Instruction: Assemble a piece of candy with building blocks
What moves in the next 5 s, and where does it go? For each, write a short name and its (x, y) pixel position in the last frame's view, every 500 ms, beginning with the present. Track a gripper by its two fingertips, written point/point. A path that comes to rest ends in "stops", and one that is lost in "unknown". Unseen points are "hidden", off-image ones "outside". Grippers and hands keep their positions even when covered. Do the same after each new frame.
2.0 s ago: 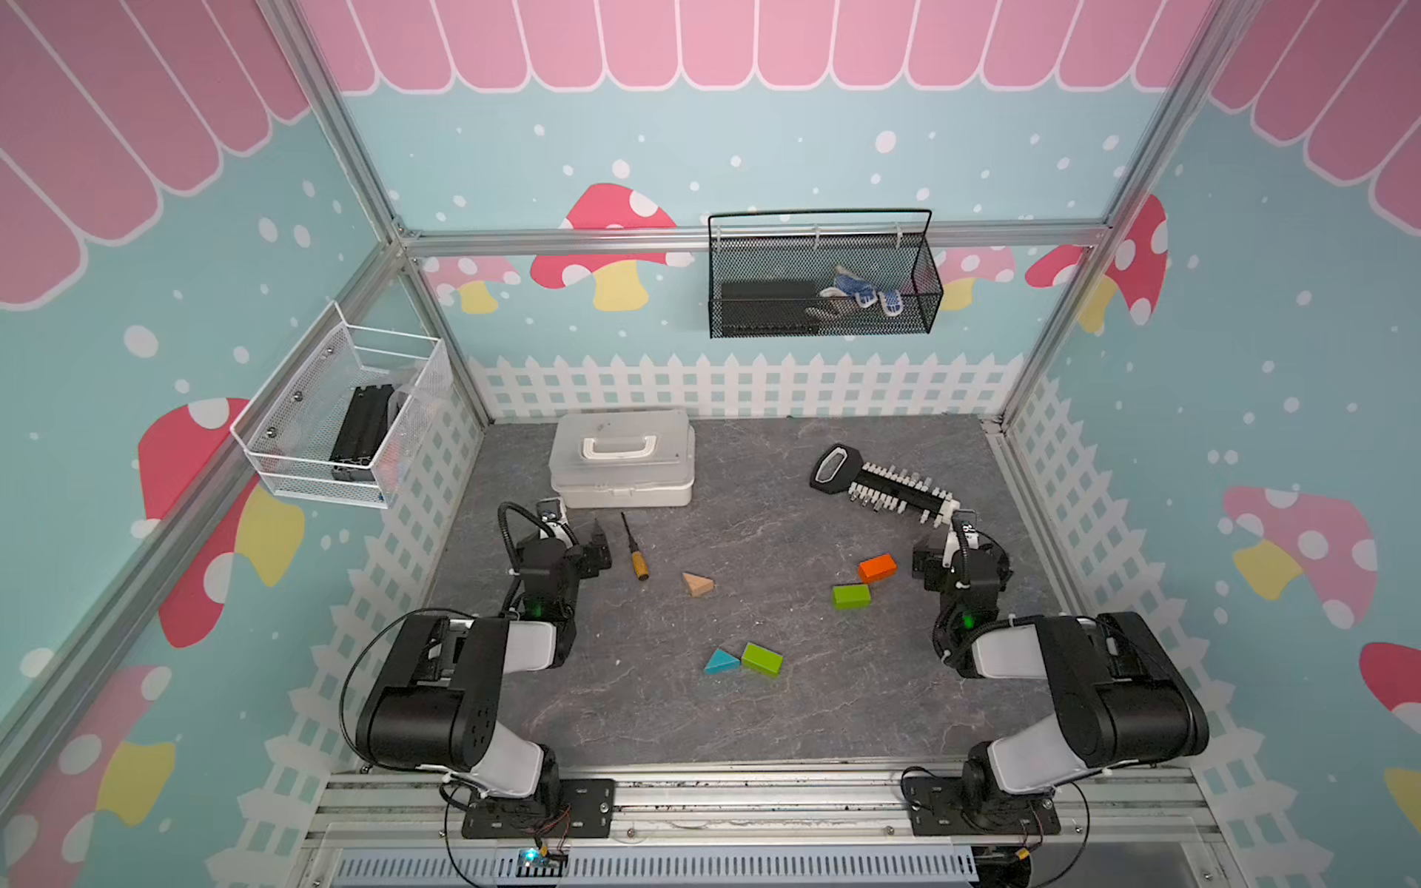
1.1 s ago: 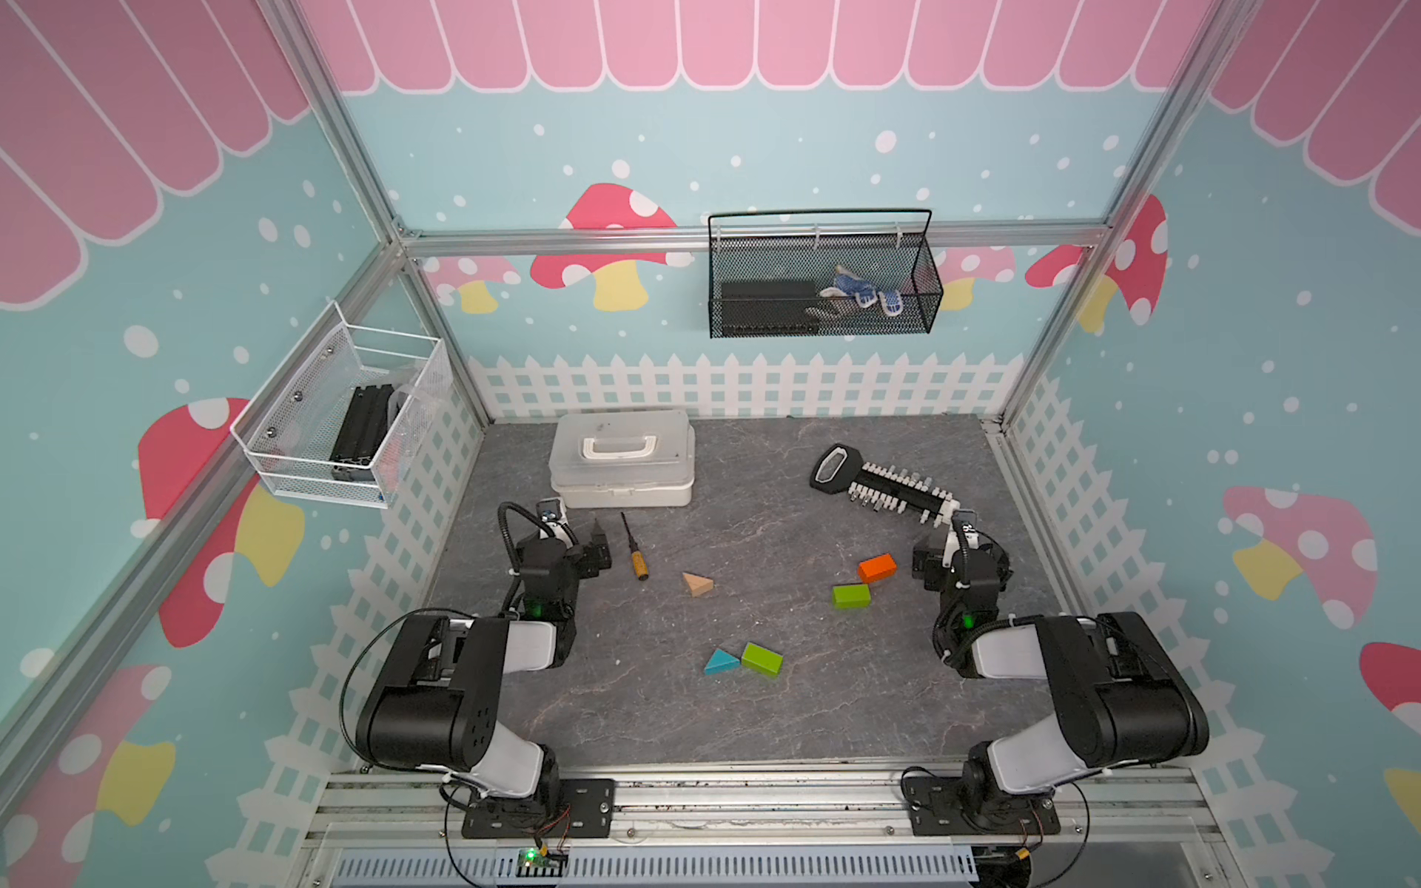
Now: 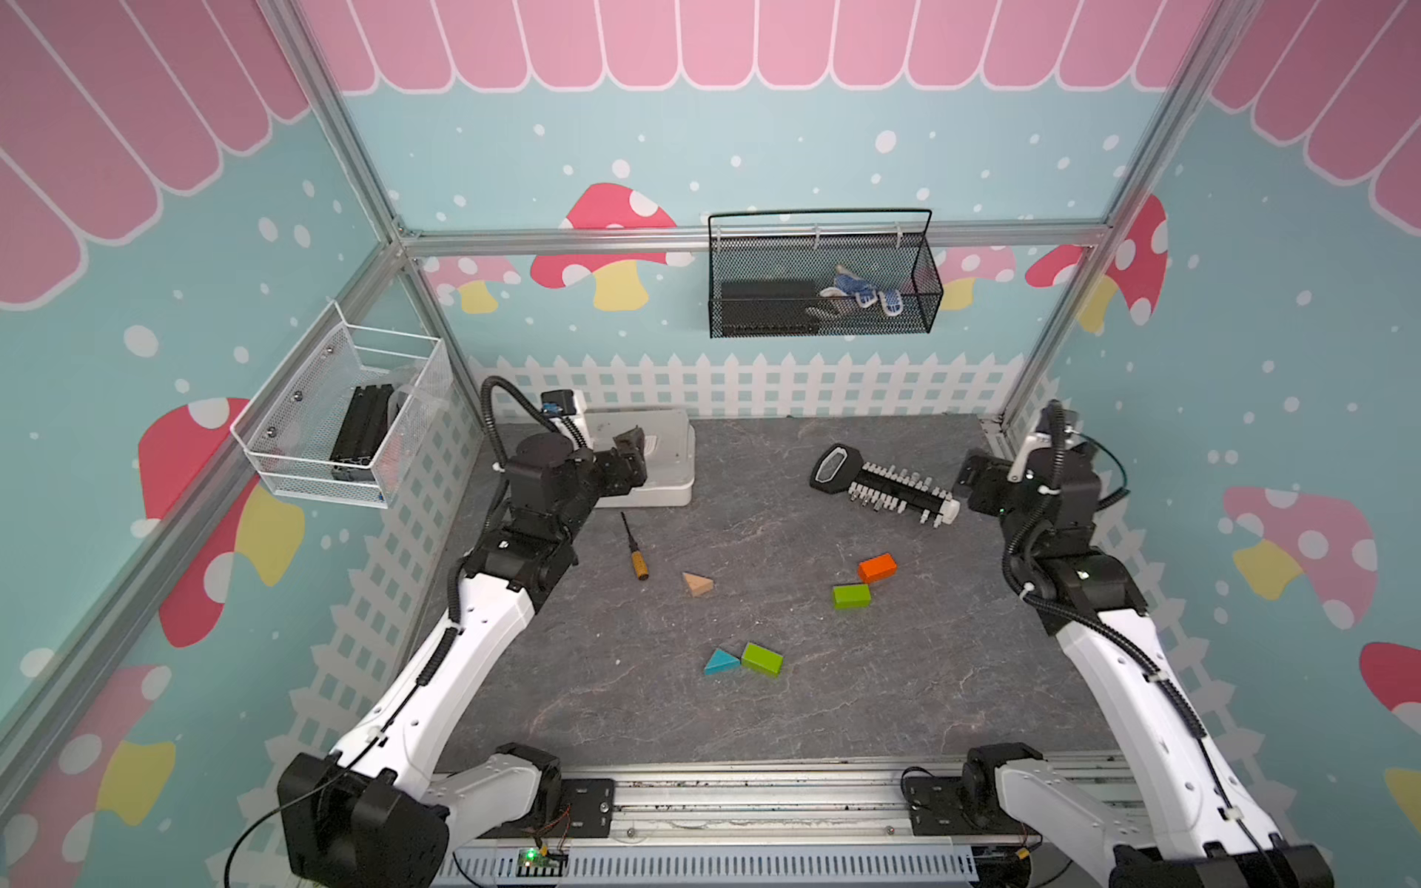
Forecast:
orange rectangular block: (877, 566) (877, 566) (877, 566) (877, 566) (877, 566) (875, 564) (820, 535) (775, 553) stops
left gripper: (642, 471)/(639, 431) (679, 519)/(678, 482) (686, 532)/(686, 496) (684, 535)/(684, 499) (684, 535)/(684, 499) (682, 533)/(682, 498) stops
right gripper: (957, 488)/(975, 453) (898, 573)/(906, 538) (881, 587)/(859, 551) (877, 588)/(845, 549) (879, 581)/(856, 555) (879, 576)/(859, 554) (831, 540)/(806, 531) (788, 551)/(759, 551) (788, 564)/(759, 563) stops

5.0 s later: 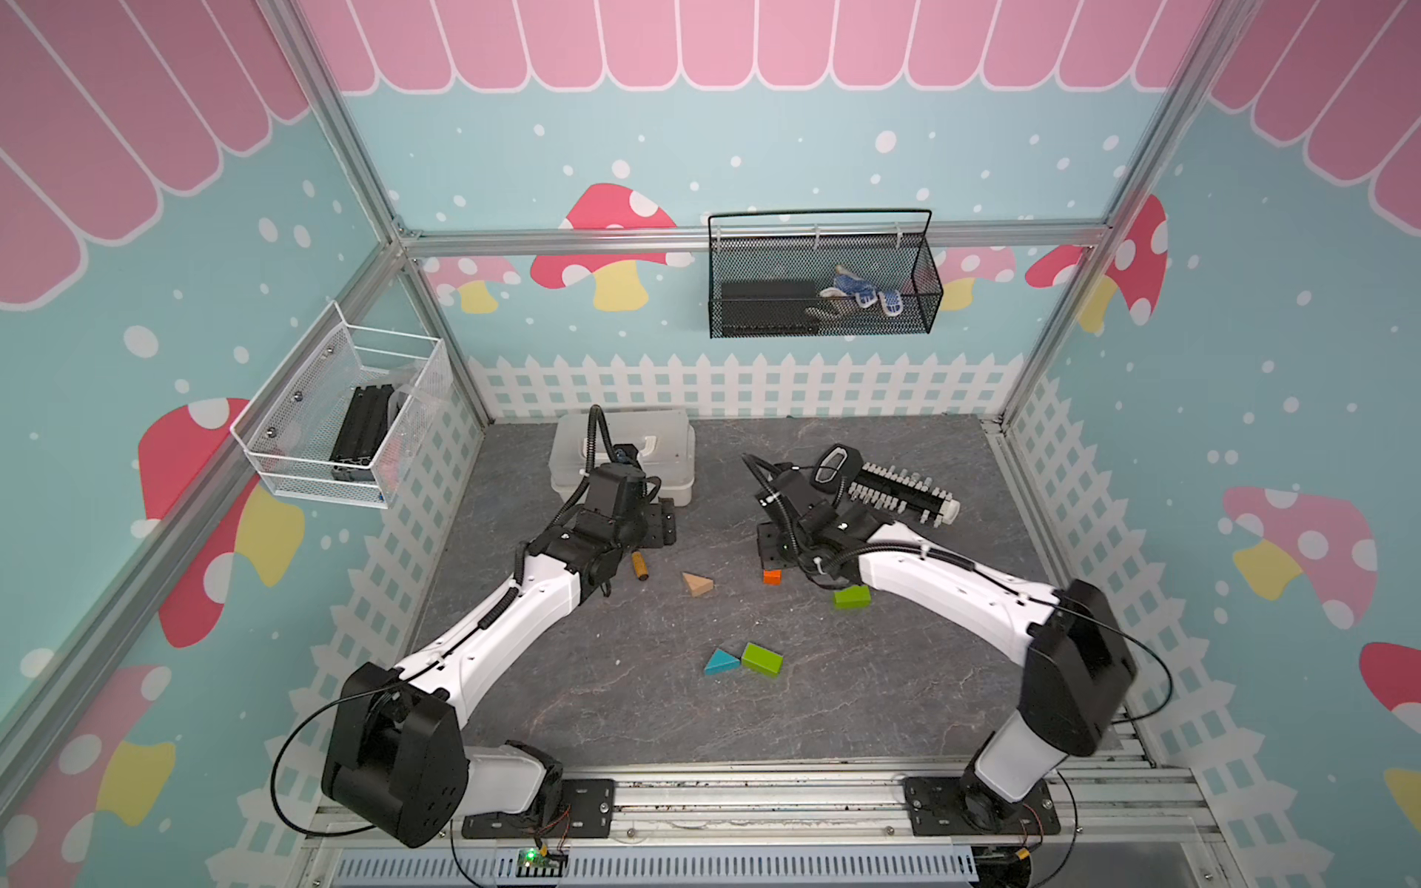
green rectangular block: (762, 657) (762, 657) hidden hidden hidden hidden hidden (817, 572) (805, 569) stops
left gripper: (675, 542)/(673, 502) (639, 522)/(633, 484) (637, 522)/(630, 486) (637, 522)/(630, 486) (637, 522)/(630, 486) (639, 524)/(633, 488) stops
right gripper: (795, 562)/(762, 557) (788, 664)/(759, 635) (766, 677)/(742, 650) (766, 676)/(743, 653) (766, 675)/(744, 655) (766, 673)/(746, 655) (770, 613)/(750, 591) (826, 576)/(799, 572) (817, 571)/(790, 568) (816, 568)/(785, 565) (818, 557)/(768, 553)

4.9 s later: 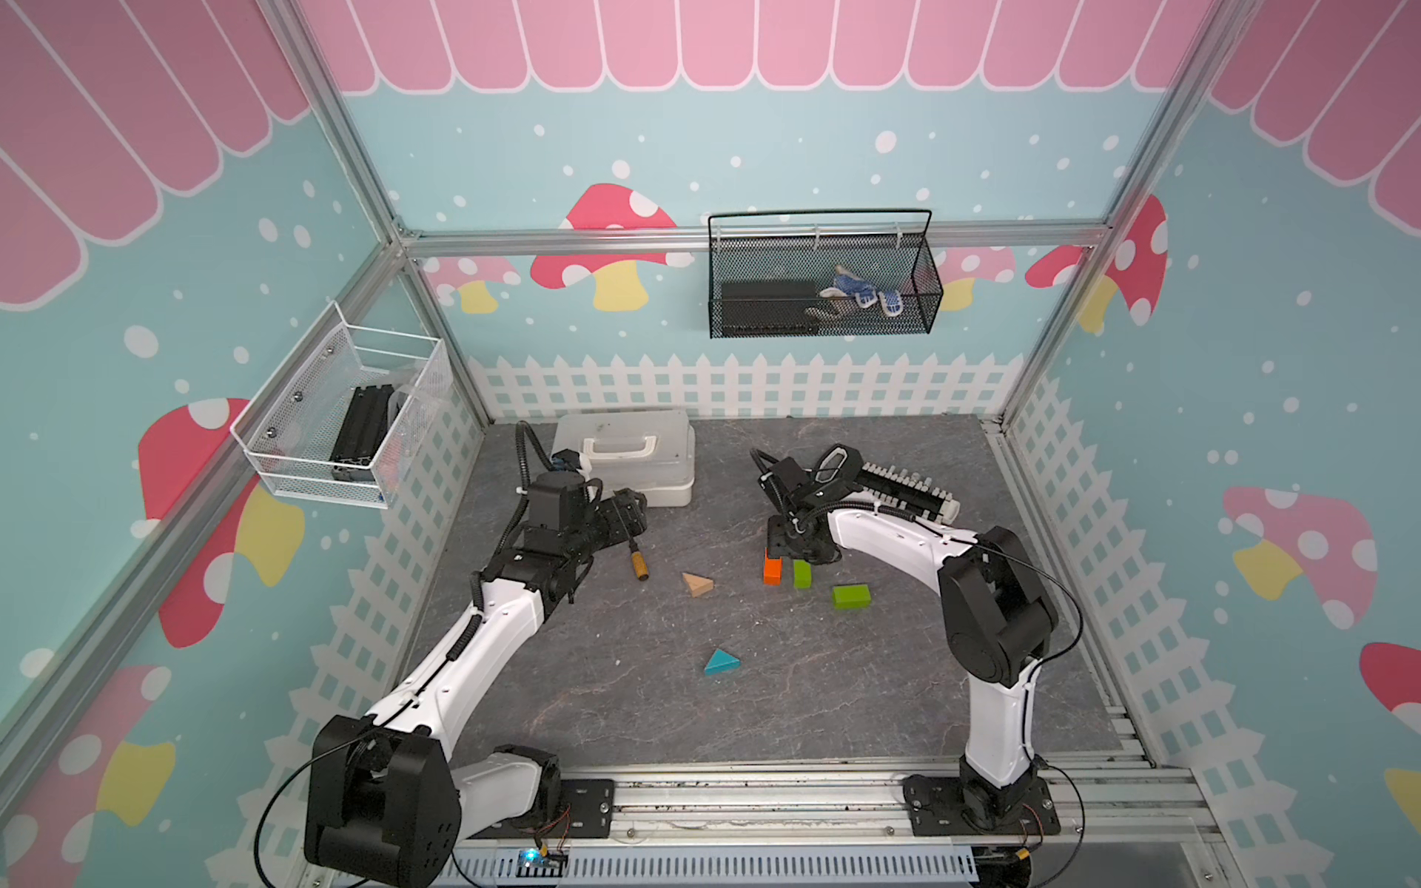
right gripper: (819, 557)/(773, 553) (815, 557)/(750, 553) (819, 566)/(750, 562) (815, 569)/(754, 565) (810, 570)/(759, 566) (807, 565)/(759, 564) (806, 565)/(759, 564) (809, 566)/(758, 564) (822, 568)/(772, 565) (834, 582)/(794, 578) (825, 594)/(790, 592)

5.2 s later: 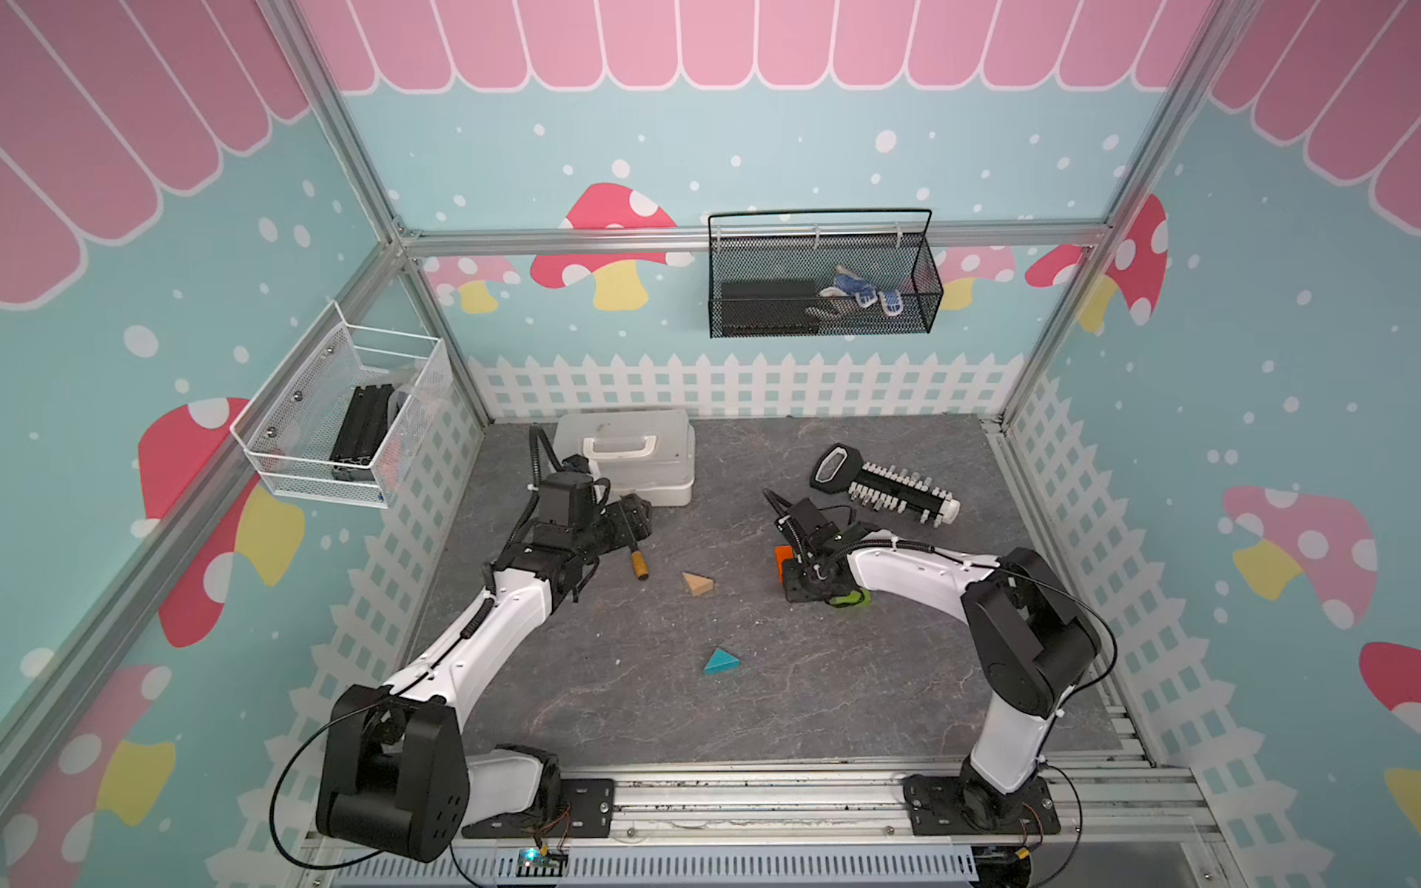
right gripper: (821, 595)/(788, 593) (824, 593)/(791, 591) (822, 593)/(788, 591) (827, 582)/(791, 580) (828, 571)/(796, 569) (825, 564)/(798, 562) (824, 562)/(800, 560) (827, 569)/(804, 569) (827, 570)/(810, 557) (826, 565)/(820, 531) (835, 615)/(832, 575)

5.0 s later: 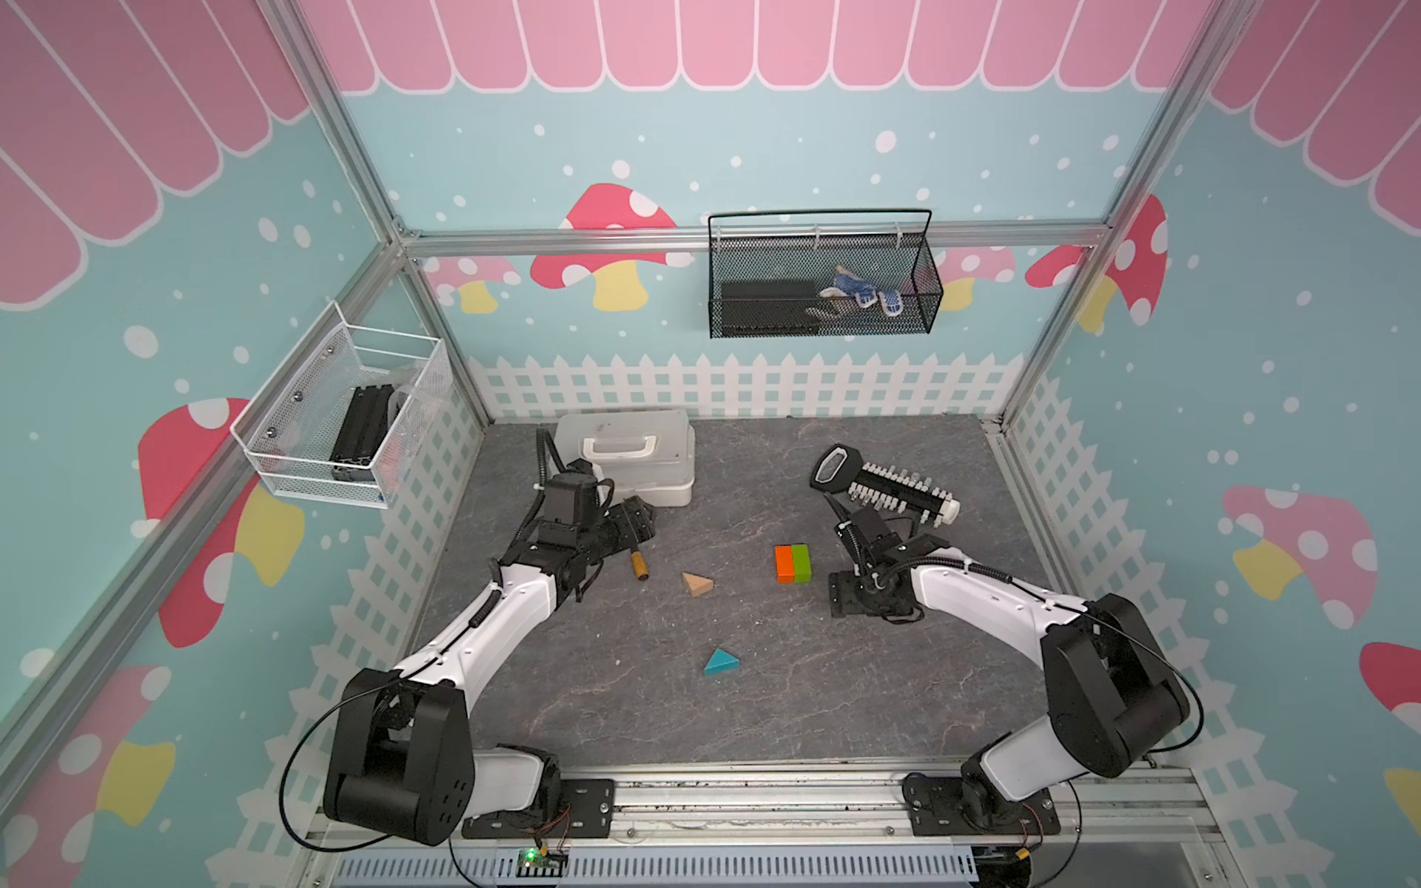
right gripper: (835, 615)/(833, 575) (833, 611)/(831, 577) (814, 608)/(810, 575) (790, 608)/(787, 575) (783, 606)/(781, 575) (779, 603)/(777, 573) (779, 601)/(776, 572) (777, 599)/(775, 571) (777, 599)/(775, 571) (776, 600)/(774, 570) (766, 599)/(760, 561)

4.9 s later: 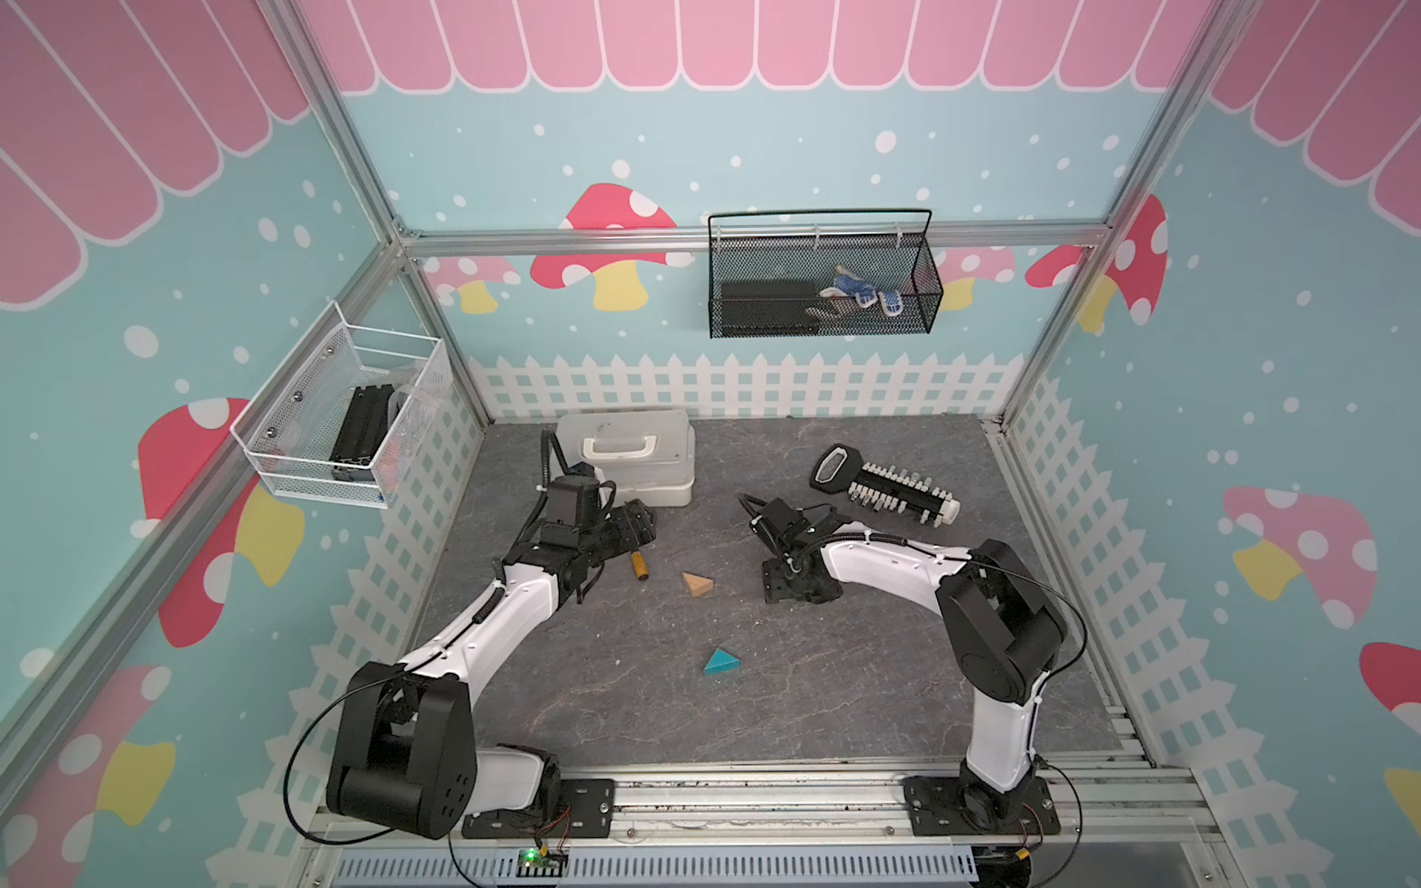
left gripper: (655, 535)/(646, 499) (644, 537)/(633, 502) (597, 546)/(582, 511) (611, 548)/(595, 517) (619, 544)/(608, 513) (642, 566)/(631, 536) (665, 588)/(653, 559) (688, 610)/(675, 582) (690, 607)/(677, 579) stops
right gripper: (770, 602)/(766, 564) (735, 579)/(722, 542) (702, 608)/(686, 573) (699, 617)/(684, 586) (710, 591)/(699, 564) (755, 580)/(744, 549) (799, 570)/(788, 534) (844, 559)/(833, 519) stops

